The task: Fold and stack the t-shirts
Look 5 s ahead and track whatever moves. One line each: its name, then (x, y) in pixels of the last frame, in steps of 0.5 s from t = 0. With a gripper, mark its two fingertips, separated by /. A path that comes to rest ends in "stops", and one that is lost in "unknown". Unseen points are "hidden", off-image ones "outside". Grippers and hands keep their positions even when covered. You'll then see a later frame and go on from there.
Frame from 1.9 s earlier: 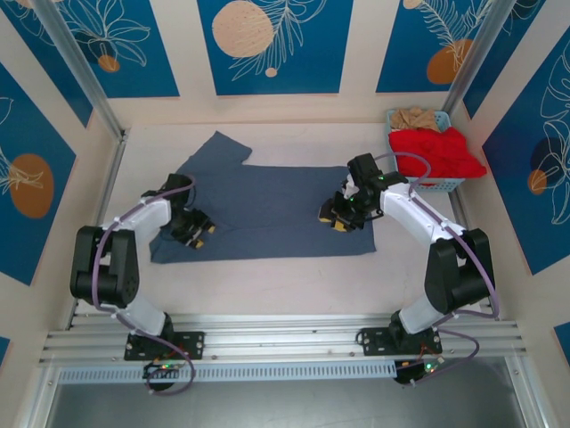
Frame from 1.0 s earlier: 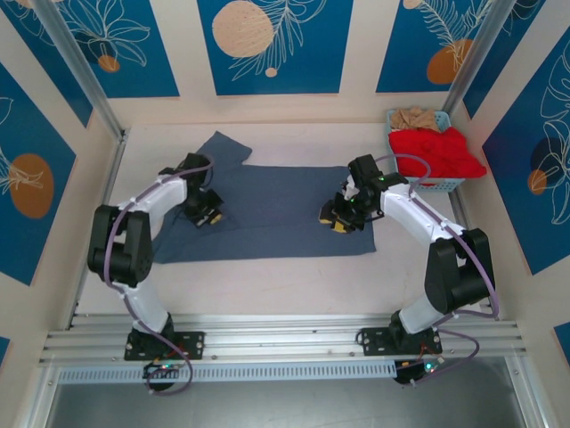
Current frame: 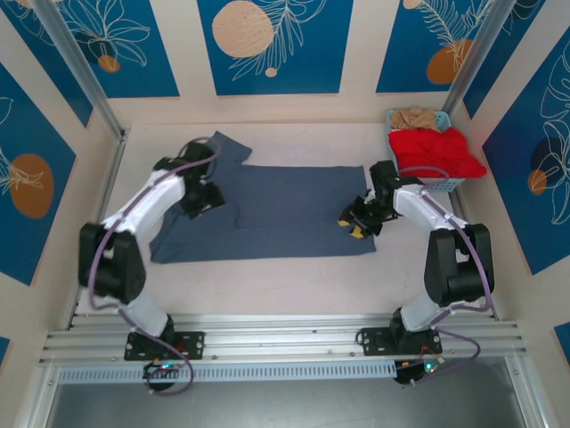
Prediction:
blue-gray t-shirt: (262, 209) (256, 210) (249, 221) (246, 229) stops
robot's left gripper: (201, 213)/(217, 207) (180, 246)/(185, 242) (167, 260)/(172, 255) (161, 259)/(169, 252) (186, 165)/(196, 157) (192, 149)/(205, 141) (196, 153)/(208, 144) (207, 158)/(213, 154) (208, 160)/(208, 160) (204, 145)/(204, 145) (204, 149)/(204, 149)
robot's right gripper: (341, 224)/(350, 232) (351, 235)/(358, 240) (347, 256)/(354, 259) (346, 257)/(357, 261) (346, 189)/(357, 195) (348, 185)/(358, 191) (349, 189)/(359, 195) (350, 191)/(360, 197) (352, 189)/(361, 195) (350, 184)/(356, 188) (351, 185)/(352, 185)

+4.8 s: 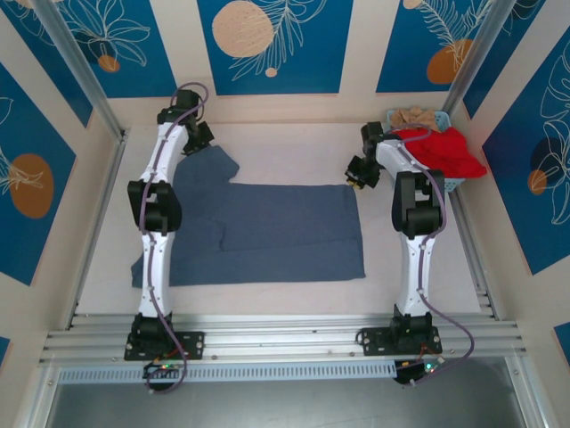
blue-gray t-shirt: (246, 228) (247, 234) (249, 240) (250, 246) (250, 249) stops
robot's left gripper: (205, 146)/(205, 146) (196, 152)/(196, 152) (178, 180)/(178, 180) (162, 215)/(162, 215) (155, 234)/(155, 234) (156, 249)/(156, 249) (159, 263)/(159, 263) (151, 267)/(162, 261) (160, 229)/(165, 225) (141, 237)/(146, 231) (150, 252)/(156, 246)
robot's right gripper: (352, 184)/(353, 185) (353, 181)/(353, 181) (357, 186)/(357, 186) (361, 210)/(361, 210) (361, 223)/(361, 223) (363, 230)/(363, 230) (364, 233)/(364, 233) (364, 230)/(374, 235) (349, 225)/(353, 227) stops

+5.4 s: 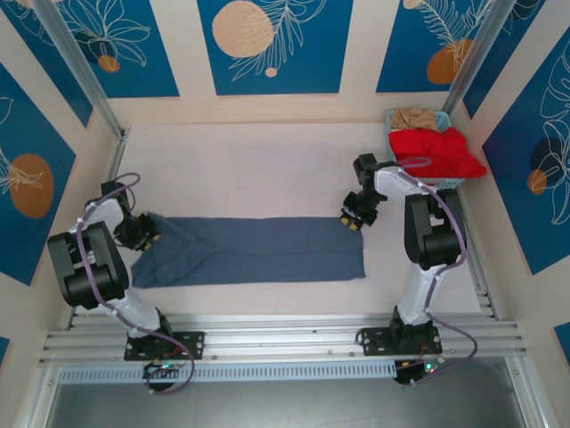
blue-gray t-shirt: (249, 251) (249, 251) (249, 251) (248, 251) (265, 241) (276, 234) stops
robot's left gripper: (151, 244)/(155, 240) (148, 244)/(148, 244) (142, 260)/(147, 256) (159, 236)/(164, 232) (188, 241)/(192, 237) (198, 218)/(206, 213) (218, 221)/(228, 217) (223, 226)/(230, 225) (230, 227)/(230, 227) (240, 247)/(241, 246) (239, 256)/(249, 251)
robot's right gripper: (346, 224)/(350, 226) (347, 225)/(350, 227) (349, 224)/(352, 226) (324, 227)/(327, 229) (345, 217)/(348, 219) (353, 189)/(359, 192) (325, 192)/(333, 196) (319, 198)/(328, 204) (319, 197)/(327, 202) (319, 201)/(328, 206) (321, 206)/(329, 211)

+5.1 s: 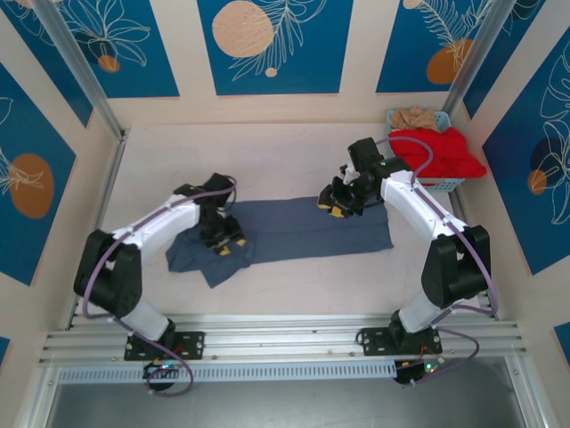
robot's left gripper: (229, 251)/(239, 245) (236, 247)/(240, 245) (249, 251)/(253, 250) (257, 255)/(260, 254) (243, 246)/(255, 242) (185, 251)/(194, 247) (190, 247)/(196, 245) (191, 244)/(197, 242) (194, 243)/(196, 242) (191, 236)/(191, 236) (193, 224)/(193, 224)
robot's right gripper: (320, 207)/(328, 211) (309, 214)/(317, 218) (306, 208)/(314, 212) (306, 206)/(314, 210) (308, 222)/(315, 226) (288, 225)/(295, 228) stops

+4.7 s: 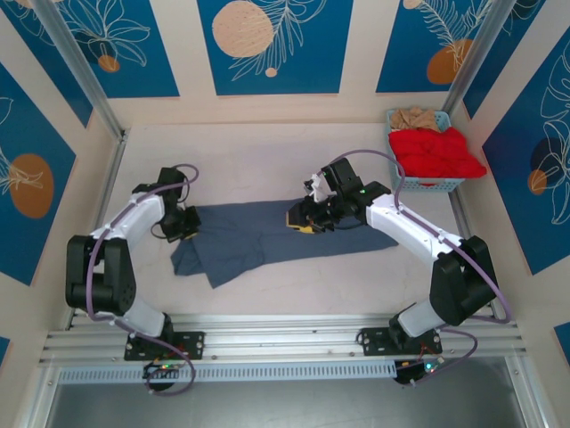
blue-gray t-shirt: (281, 235) (282, 234) (282, 233) (282, 233) (282, 233) (282, 233) (283, 225) (281, 225) (285, 223) stops
robot's left gripper: (192, 235)/(192, 235) (195, 220)/(195, 220) (196, 212)/(196, 212) (195, 217)/(196, 216) (183, 208)/(191, 204) (224, 233)/(224, 233) (238, 179)/(240, 177) (239, 189)/(241, 187) (236, 181)/(237, 180) (268, 162)/(270, 158) (251, 196)/(260, 187)
robot's right gripper: (287, 224)/(295, 227) (288, 224)/(296, 227) (289, 223)/(296, 227) (290, 223)/(297, 226) (308, 214)/(315, 218) (341, 218)/(347, 221) (324, 257)/(332, 260) (301, 207)/(309, 210) (288, 209)/(294, 211) (300, 210)/(304, 215) (315, 212)/(325, 219)

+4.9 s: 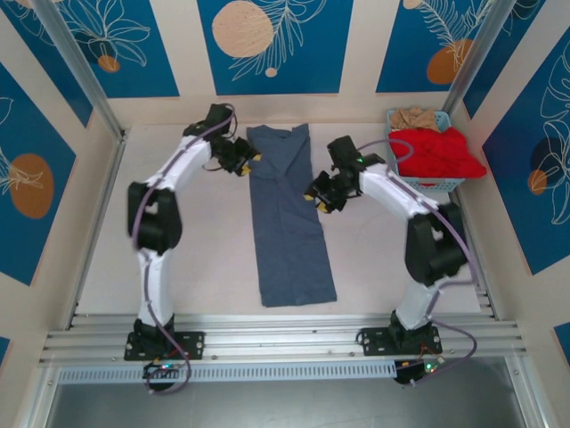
blue-gray t-shirt: (288, 219) (288, 219) (288, 219) (288, 219) (288, 220) (285, 221) (283, 222) (283, 222) (282, 203) (282, 193) (281, 185)
robot's left gripper: (252, 170)/(260, 161) (243, 307)/(260, 297) (260, 304)/(270, 299) (262, 304)/(266, 302) (263, 302)/(263, 302) (257, 304)/(257, 304) (255, 305)/(255, 305) (253, 303)/(253, 303) (256, 271)/(256, 271) (253, 225)/(253, 225) (254, 191)/(257, 189)
robot's right gripper: (308, 199)/(317, 206) (333, 283)/(345, 293) (329, 290)/(341, 300) (330, 295)/(342, 302) (324, 295)/(334, 299) (322, 295)/(333, 299) (319, 300)/(323, 302) (321, 301)/(321, 301) (317, 268)/(317, 268) (311, 214)/(312, 215) (305, 182)/(309, 185)

